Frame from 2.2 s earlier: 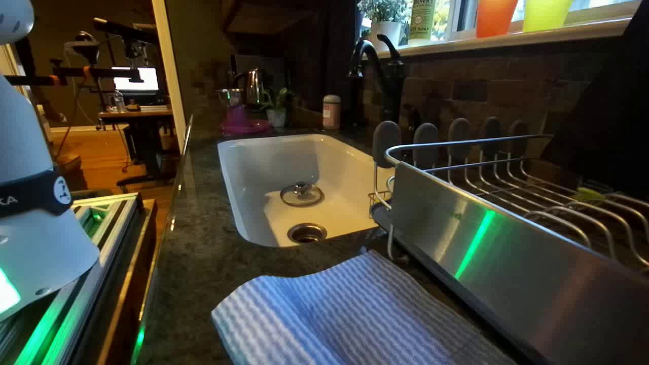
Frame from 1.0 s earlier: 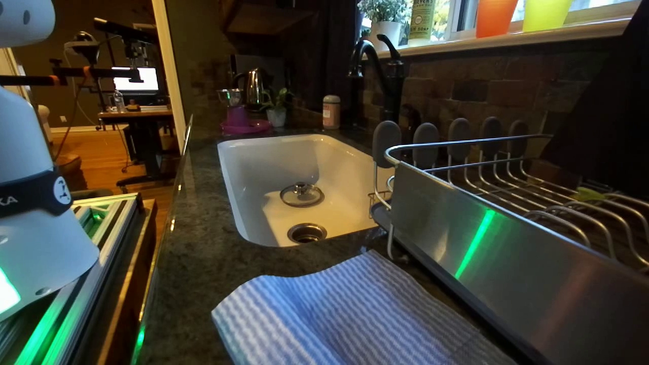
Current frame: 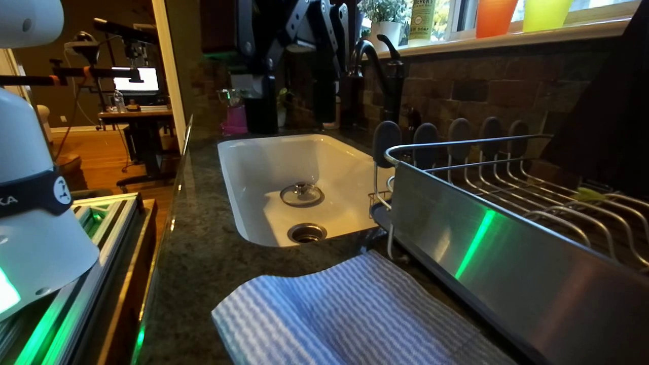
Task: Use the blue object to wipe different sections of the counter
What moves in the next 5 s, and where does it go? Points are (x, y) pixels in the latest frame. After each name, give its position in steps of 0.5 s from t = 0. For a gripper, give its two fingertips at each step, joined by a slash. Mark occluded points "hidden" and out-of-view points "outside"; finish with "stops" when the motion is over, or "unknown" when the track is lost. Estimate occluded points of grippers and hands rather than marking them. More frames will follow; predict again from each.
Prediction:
blue striped cloth: (350, 322) (350, 322) (350, 322) (350, 322) (350, 322) (354, 327) (342, 323) (309, 283) (295, 258) (290, 272) (282, 300)
gripper: (266, 135)/(322, 124) (230, 183)/(307, 154) (271, 269)/(343, 206) (235, 329)/(319, 259) (279, 349)/(353, 271) outside/(363, 325) outside/(349, 345) (297, 305)/(301, 298) (295, 271)/(297, 266) (283, 279)/(285, 274) (270, 322)/(277, 316)

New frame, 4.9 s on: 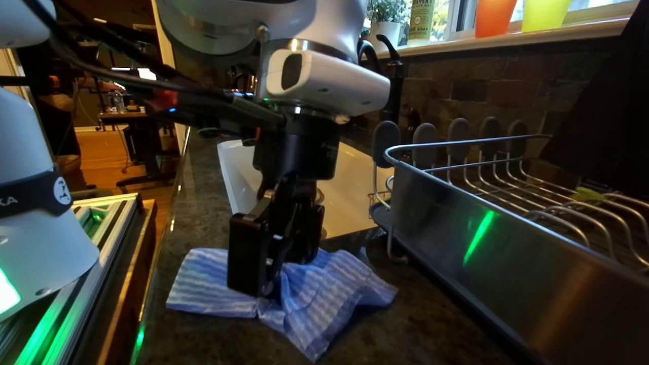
blue striped cloth: (284, 293) (296, 284) (327, 234) (334, 269) (281, 348) (324, 340) (355, 298) (381, 179) (397, 84) (396, 22) (377, 6)
gripper: (272, 313)/(278, 308) (279, 338)/(288, 332) (323, 262)/(325, 259) (337, 303)/(343, 297) outside outside (356, 320)/(361, 310) (396, 194)/(394, 190) (399, 65)/(394, 68) outside outside

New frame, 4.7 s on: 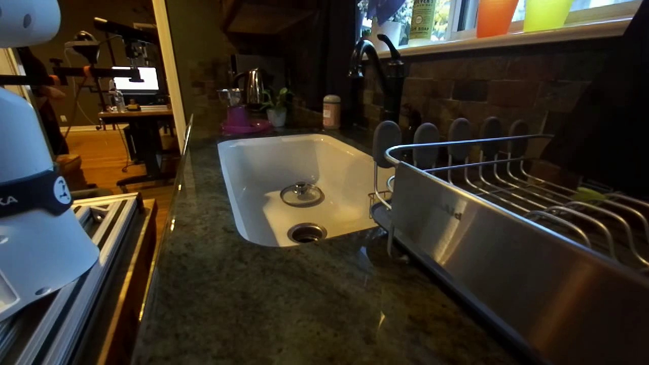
blue striped cloth: (385, 4) (370, 8) (347, 5) (337, 16) (327, 26) (321, 39) (321, 57) (324, 67) (330, 67) (333, 75) (336, 95)
gripper: outside outside outside outside (326, 33)/(322, 34) (331, 30)/(328, 31) (327, 59)/(324, 61) (329, 65)/(326, 67) (341, 64)/(338, 65) (339, 66)/(336, 67) (341, 93)/(338, 93)

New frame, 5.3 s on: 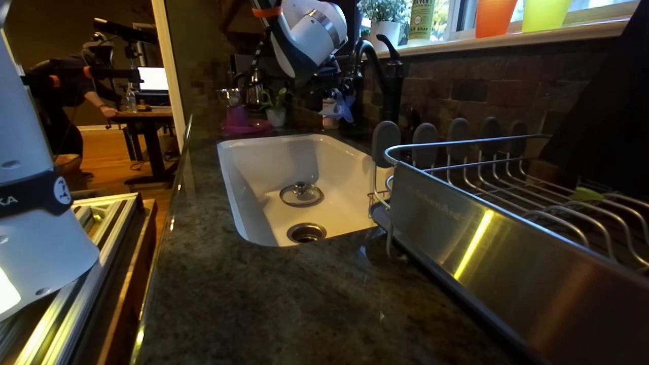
blue striped cloth: (339, 106) (341, 115) (343, 124) (343, 133) (342, 134) (348, 136) (356, 139) (362, 138) (348, 131) (339, 130) (346, 136)
gripper: (346, 102)/(343, 103) (342, 119)/(339, 119) (354, 118)/(351, 118) (349, 129)/(346, 129) (354, 130)/(352, 130) (355, 136)/(353, 135) (366, 142)/(364, 142) (371, 134)/(369, 134) (354, 120)/(351, 120) (346, 130)/(344, 129) (358, 136)/(355, 136)

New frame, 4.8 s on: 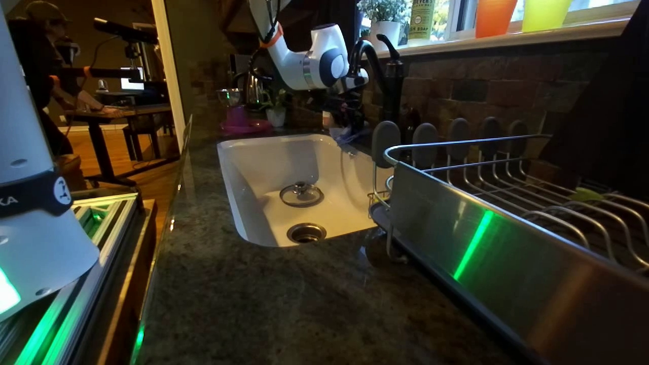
blue striped cloth: (346, 134) (347, 140) (335, 118) (323, 92) (312, 77) (310, 84) (307, 77) (301, 70) (308, 72) (303, 78) (305, 103)
gripper: (355, 135)/(353, 134) (351, 142)/(349, 142) (348, 114)/(345, 114) (318, 81)/(315, 81) (317, 68)/(314, 69) (312, 77)/(309, 78) (316, 61)/(314, 62) (304, 62)/(301, 62) (321, 62)/(318, 63) (310, 73)/(306, 73) (317, 69)/(301, 69)

